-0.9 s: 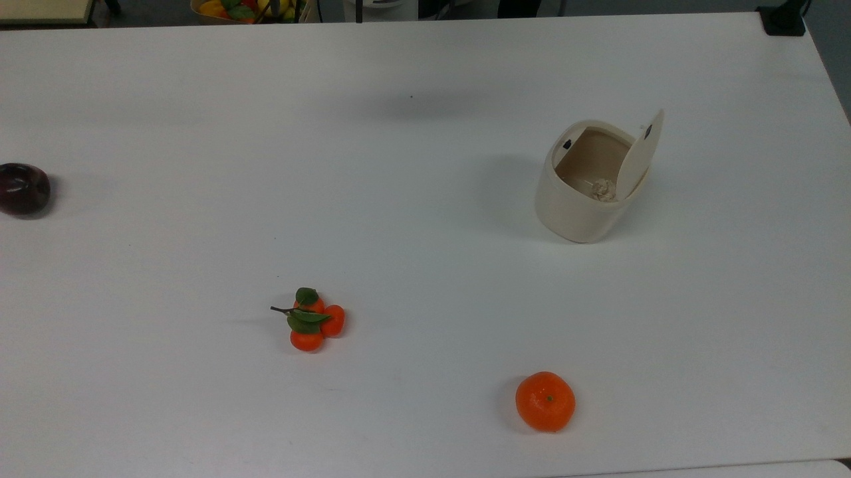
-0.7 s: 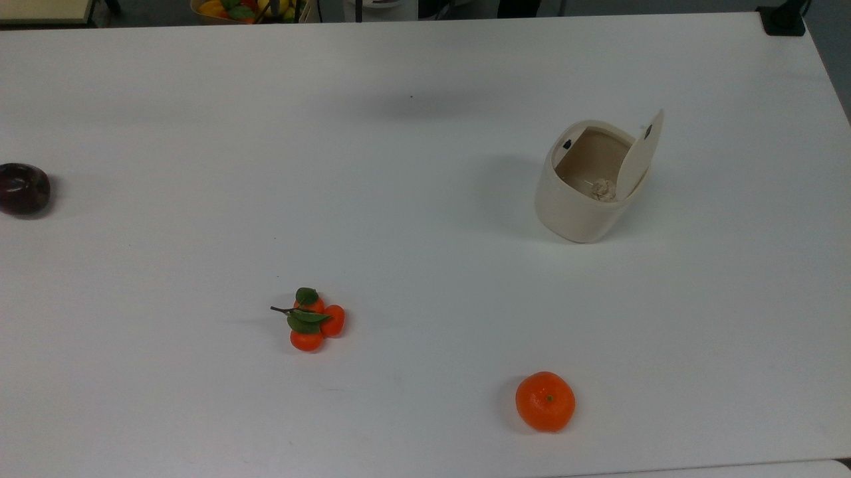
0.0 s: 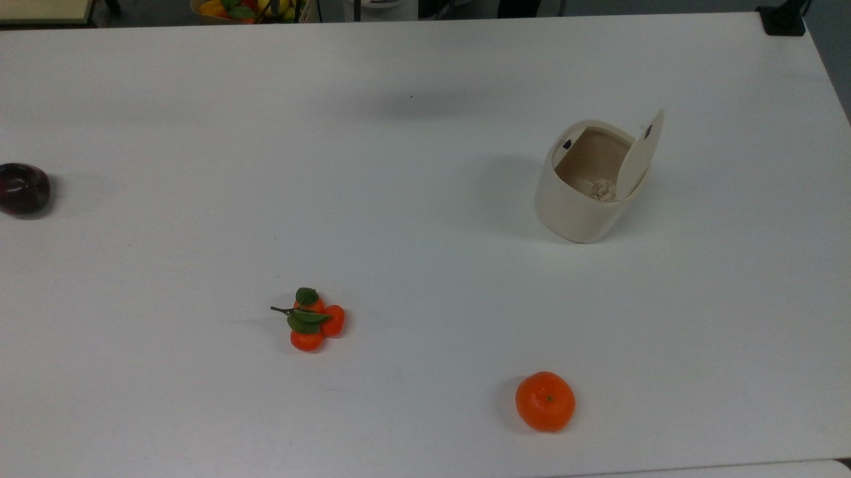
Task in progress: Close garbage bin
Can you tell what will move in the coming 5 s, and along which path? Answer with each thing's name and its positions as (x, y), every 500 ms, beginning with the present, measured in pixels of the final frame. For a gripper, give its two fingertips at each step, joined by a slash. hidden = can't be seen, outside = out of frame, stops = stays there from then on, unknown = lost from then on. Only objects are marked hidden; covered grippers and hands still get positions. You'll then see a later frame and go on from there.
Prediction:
beige garbage bin lid: (640, 157) (640, 157) (640, 157) (640, 157) (640, 157) (638, 157) (631, 158) (620, 157) (609, 158) (601, 161) (600, 163)
gripper: (277, 9)/(351, 16) (304, 20)/(318, 21) (349, 37)/(349, 37) (489, 80)/(489, 80) (630, 133)/(631, 133) (673, 141)/(674, 141) (652, 138)/(653, 138) (628, 132)/(628, 132) (597, 146)/(598, 146) (585, 154)/(585, 153) (582, 158)/(582, 157)

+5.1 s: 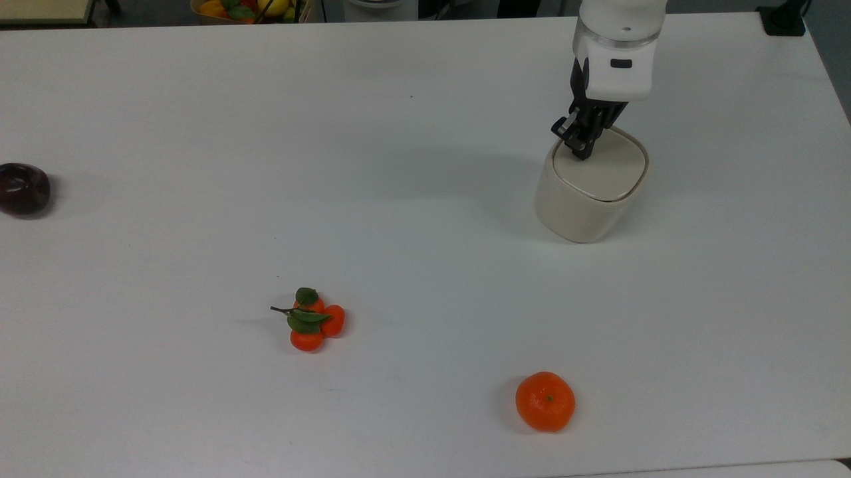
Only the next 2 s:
gripper: (582, 158)/(582, 158) (582, 158)/(583, 158) (548, 136)/(548, 136) (396, 71)/(397, 71) (326, 46)/(342, 46)

